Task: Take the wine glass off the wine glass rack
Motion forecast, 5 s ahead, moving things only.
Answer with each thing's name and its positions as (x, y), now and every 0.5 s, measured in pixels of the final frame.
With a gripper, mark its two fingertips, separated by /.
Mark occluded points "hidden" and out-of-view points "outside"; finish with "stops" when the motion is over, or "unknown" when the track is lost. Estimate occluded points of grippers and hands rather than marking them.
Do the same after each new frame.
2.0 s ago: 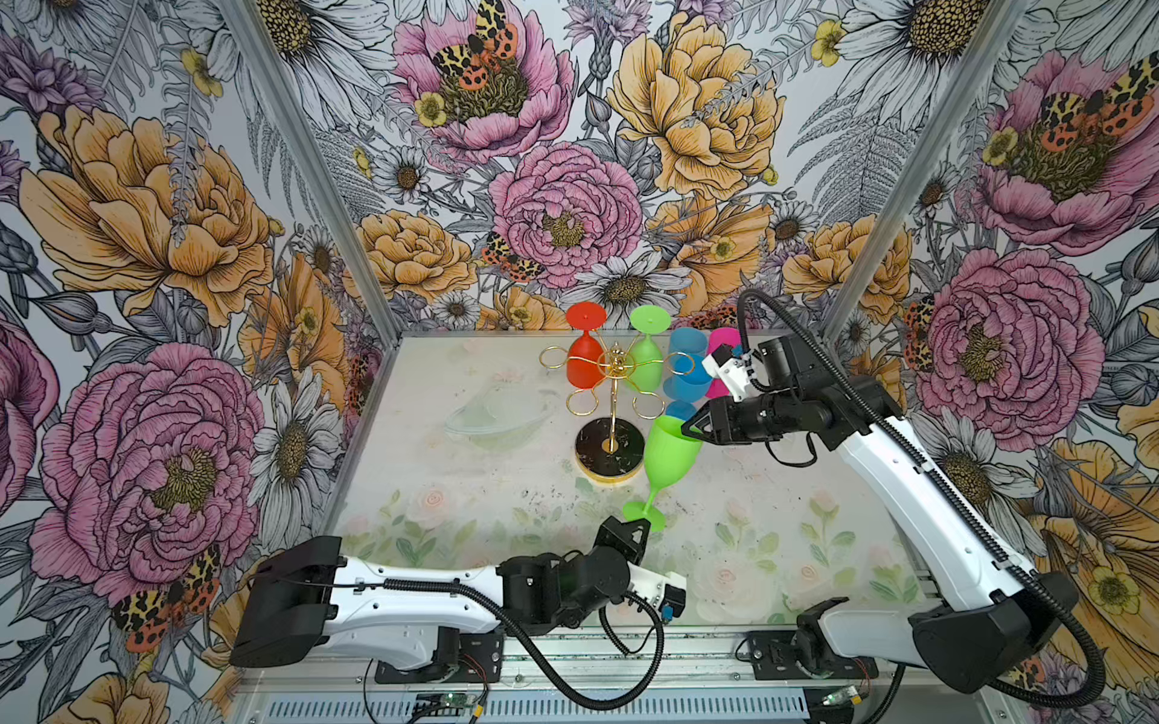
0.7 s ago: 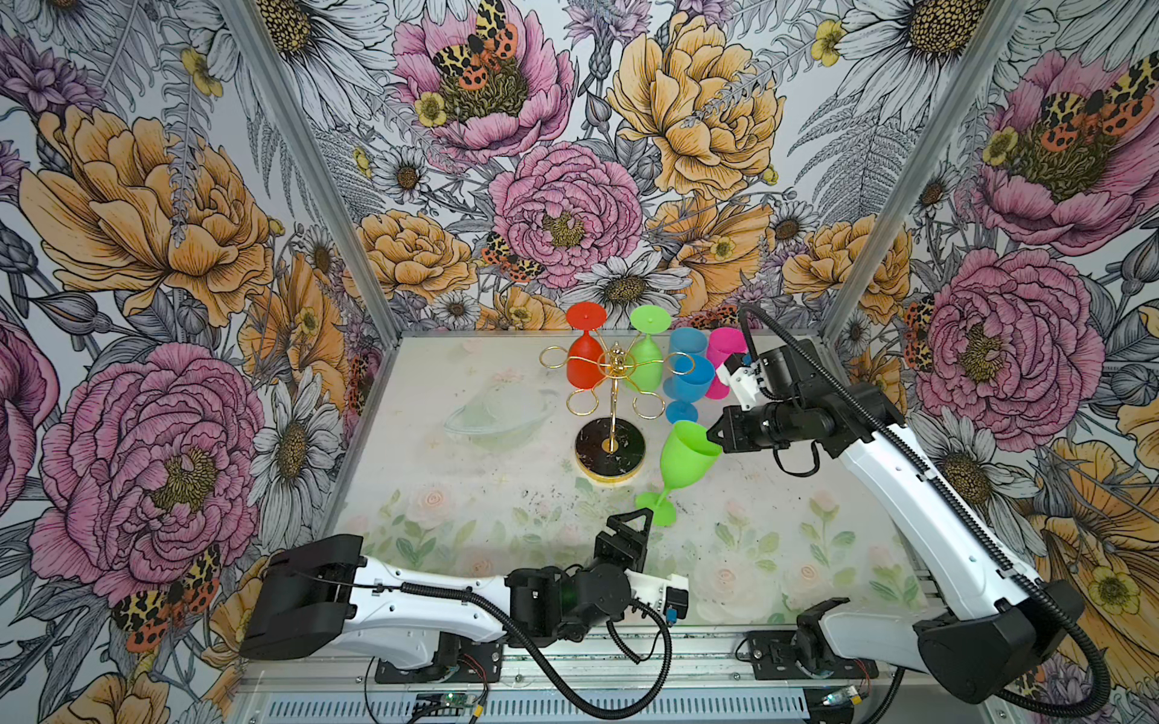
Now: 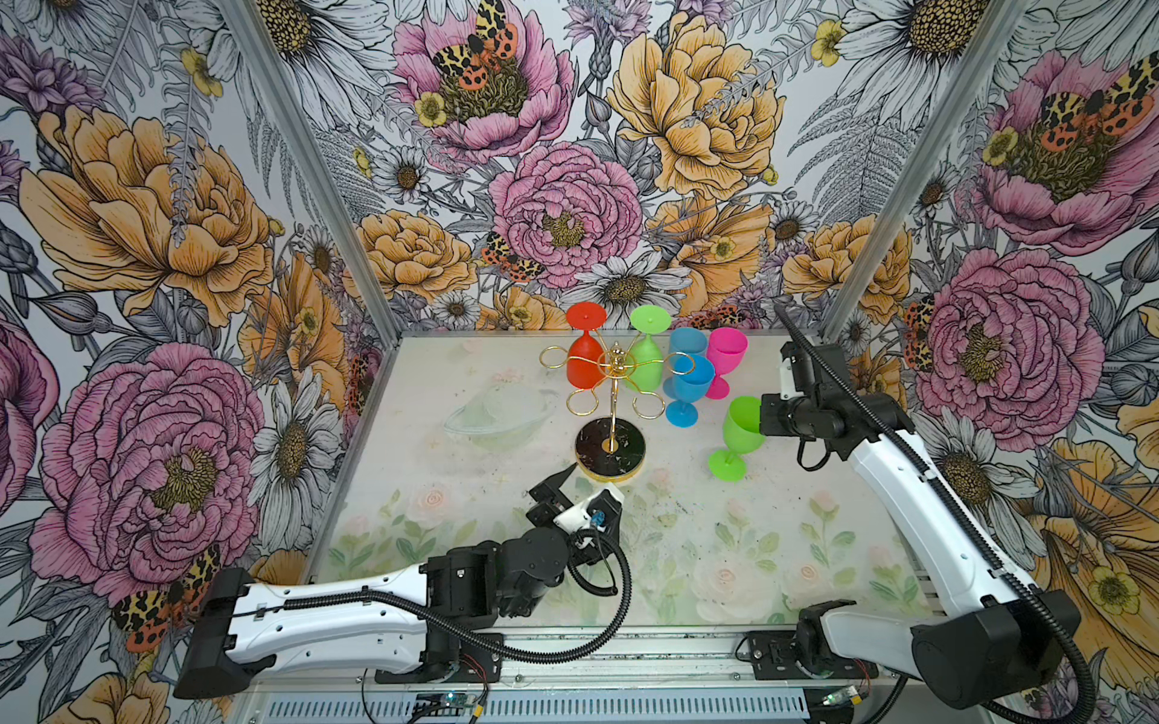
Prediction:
green plastic wine glass: (741, 433) (739, 419) (737, 406) (734, 397) (731, 393) stops
robot's left gripper: (577, 466)/(617, 509) (522, 449)/(571, 477) (485, 446)/(537, 464) (483, 447)/(534, 463) (483, 447)/(534, 463) (482, 447)/(534, 462) (482, 447)/(534, 462) (484, 447)/(535, 463) (483, 446)/(533, 461) (479, 440)/(529, 451) (475, 436)/(526, 446)
robot's right gripper: (771, 413)/(772, 413) (772, 394)/(773, 394) (766, 379)/(767, 379) (762, 375)/(763, 375) (757, 372)/(758, 373) (755, 369)/(756, 369) (753, 368)/(757, 368) (745, 356)/(772, 358) (720, 318)/(745, 324) (672, 313)/(692, 320) (661, 316)/(677, 324)

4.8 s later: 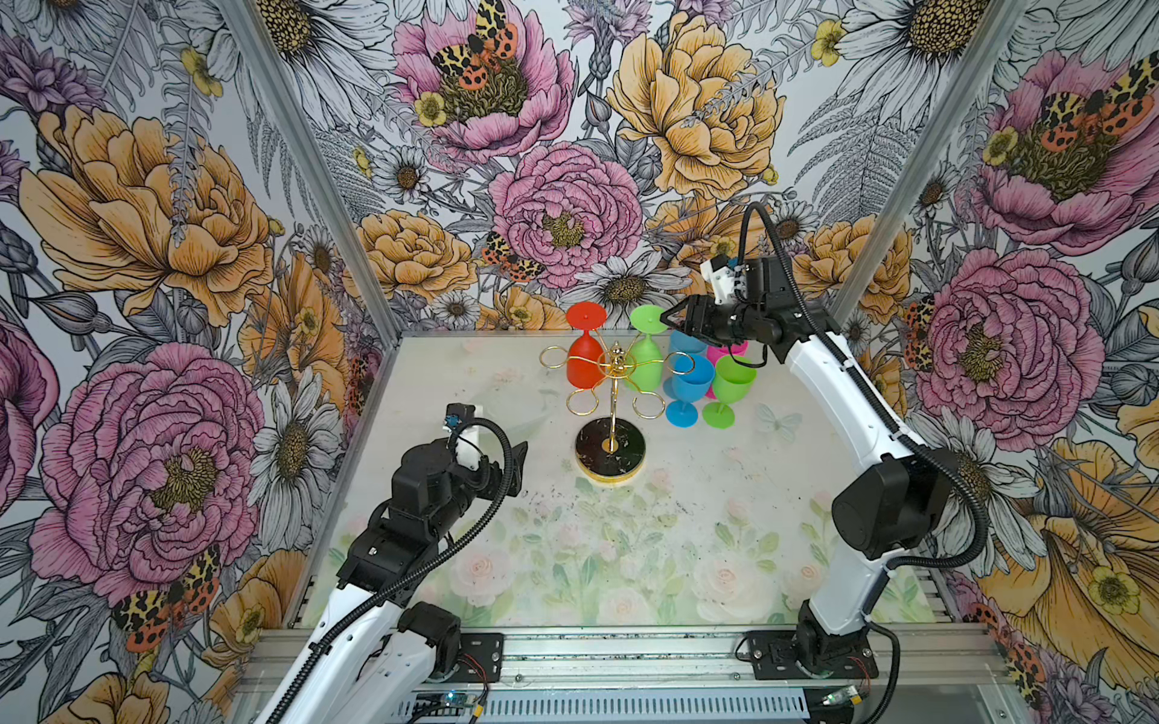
light green plastic wine glass: (646, 349) (647, 348) (652, 340) (656, 328) (652, 329) (651, 333) (651, 343) (661, 347) (690, 340) (703, 374) (707, 405)
robot's left gripper: (475, 436)/(525, 445) (476, 437)/(526, 446) (475, 436)/(525, 445) (474, 436)/(524, 445) (474, 436)/(524, 445) (474, 436)/(524, 445) (474, 437)/(524, 445) (481, 438)/(529, 449) (512, 441)/(552, 460) (545, 431)/(570, 450) (587, 440)/(599, 453)
robot's right gripper: (662, 317)/(680, 325) (657, 319)/(669, 326) (660, 313)/(663, 314) (658, 310)/(658, 310) (653, 312)/(654, 313) (653, 316)/(654, 316) (651, 327)/(652, 327) (660, 327)/(661, 328) (694, 324)/(694, 325) (729, 347)/(730, 347) (713, 410)/(713, 409)

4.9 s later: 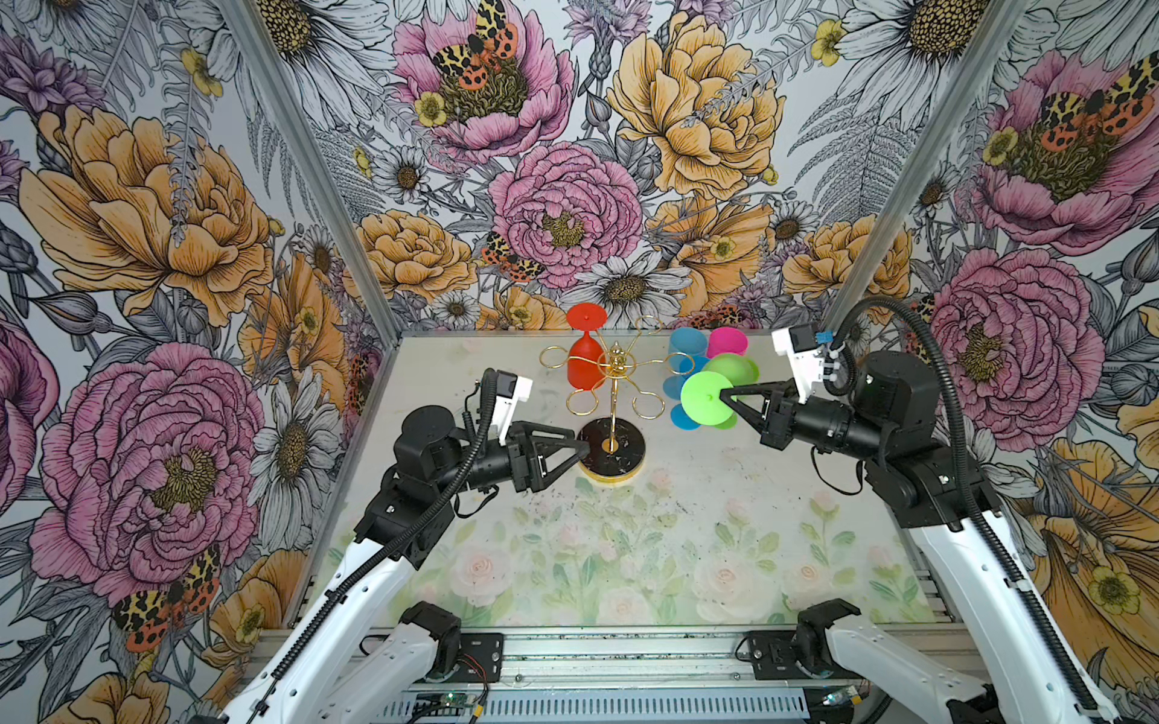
light green plastic wine glass: (712, 398) (694, 422) (677, 446) (659, 471) (659, 480) (646, 490) (641, 492) (634, 486) (637, 493) (643, 487) (646, 479)
robot's left gripper: (574, 435)/(588, 448) (610, 454)/(619, 467) (642, 474)/(649, 480) (646, 476)/(649, 479) (648, 479)/(648, 480) (638, 500)/(638, 500) (639, 531)/(640, 533) (629, 547)/(629, 549) (620, 554)/(620, 556) (620, 545)/(620, 547) (620, 535)/(619, 536)
robot's right gripper: (722, 393)/(723, 392) (695, 446)/(696, 445) (672, 472)/(672, 471) (670, 469)/(670, 468) (669, 473)/(673, 465) (696, 454)/(713, 447) (699, 460)/(724, 460) (692, 447)/(716, 448) (683, 437)/(706, 439) (673, 439)/(690, 442) (669, 441)/(680, 443)

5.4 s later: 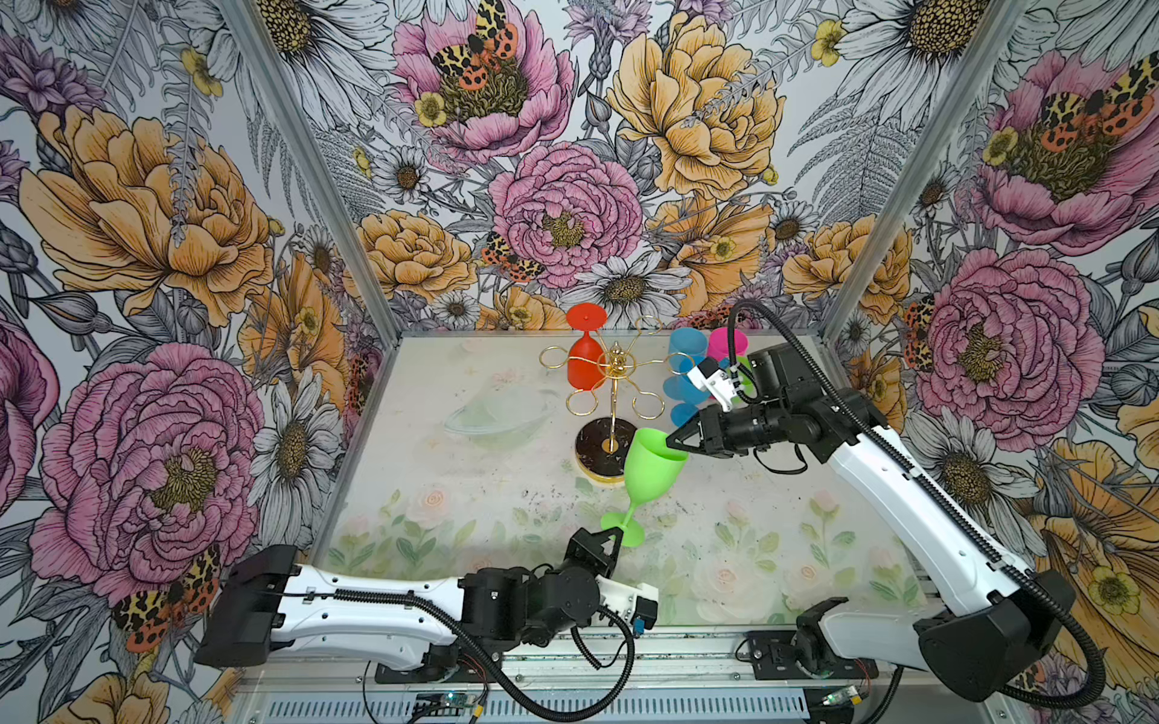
light green plastic wine glass: (646, 476) (650, 478) (661, 463) (697, 443) (706, 432) (704, 424) stops
robot's left gripper: (620, 530)/(619, 531) (619, 526)/(617, 531) (623, 516)/(614, 549) (591, 479)/(619, 527) (532, 443)/(582, 473) (501, 437)/(555, 456) stops
robot's right gripper: (668, 443)/(675, 445) (673, 447)/(674, 447) (690, 437)/(690, 438) (729, 422)/(730, 422) (736, 413)/(738, 413) (733, 406)/(735, 406) (727, 406)/(728, 406) (725, 402)/(726, 402) (724, 399)/(725, 399) (721, 400)/(723, 400) (713, 404)/(729, 403)

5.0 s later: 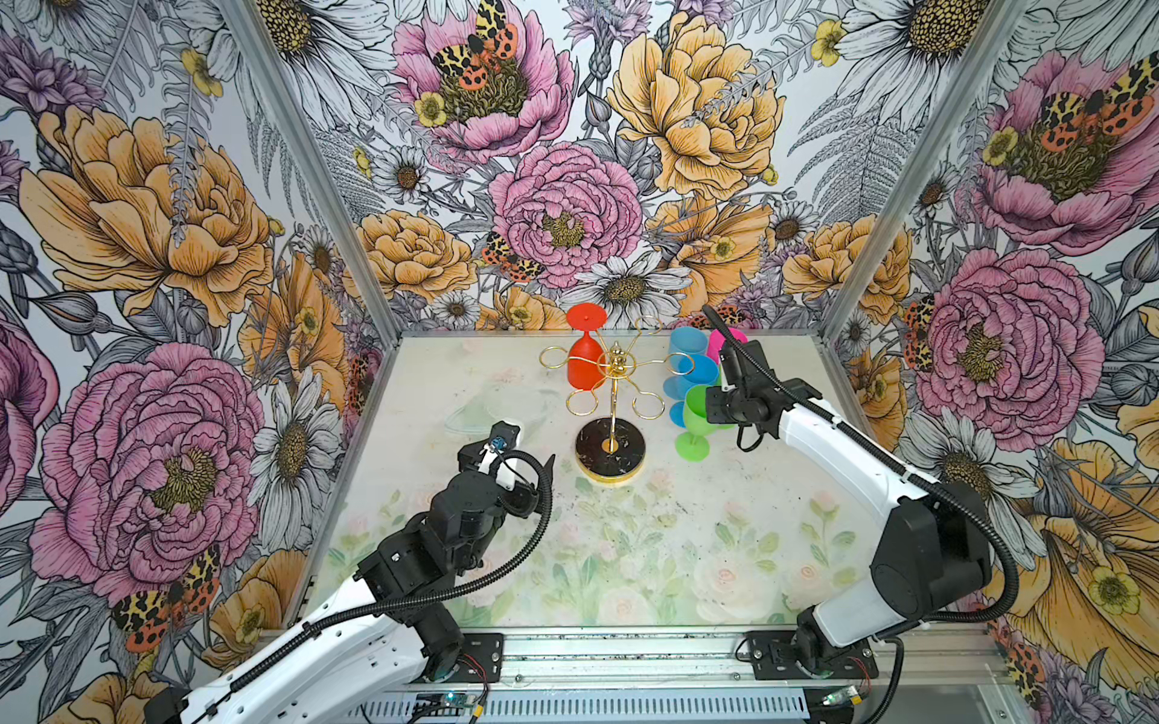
red plastic wine glass: (585, 348) (585, 348) (585, 348) (585, 348) (585, 348) (585, 348) (585, 348) (581, 344) (571, 332) (570, 328) (581, 332)
robot's left gripper: (498, 438)/(552, 457) (486, 434)/(540, 448) (448, 389)/(493, 383) (502, 345)/(526, 331) (541, 327)/(558, 314) (563, 328)/(576, 317) (574, 325)/(582, 318) (576, 322)/(580, 318) (573, 316)/(575, 314) (574, 313)/(575, 312) (583, 316)/(584, 315)
robot's right gripper: (713, 404)/(729, 403) (711, 374)/(743, 375) (707, 388)/(742, 386) (705, 419)/(736, 411) (707, 433)/(736, 424) stops

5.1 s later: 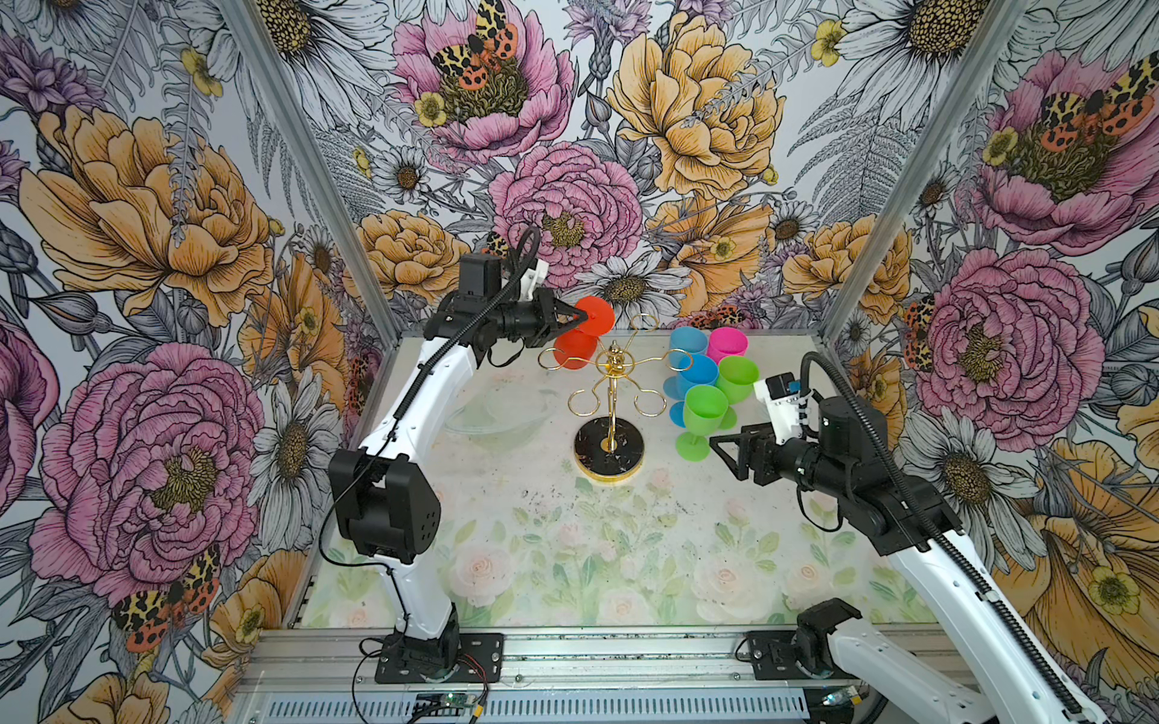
red plastic wine glass: (583, 333) (587, 335) (593, 337) (598, 331) (599, 311) (549, 302) (496, 310) (489, 376) (530, 451) (580, 489) (621, 501)
robot's left gripper: (586, 317)/(586, 316) (589, 319)/(590, 318) (593, 322)/(594, 321) (598, 316)/(599, 315) (597, 292)/(598, 291) (552, 284)/(553, 283) (503, 298)/(504, 297) (494, 381)/(495, 381) (536, 457)/(538, 458) (584, 508)/(586, 509) (622, 536)/(623, 538)

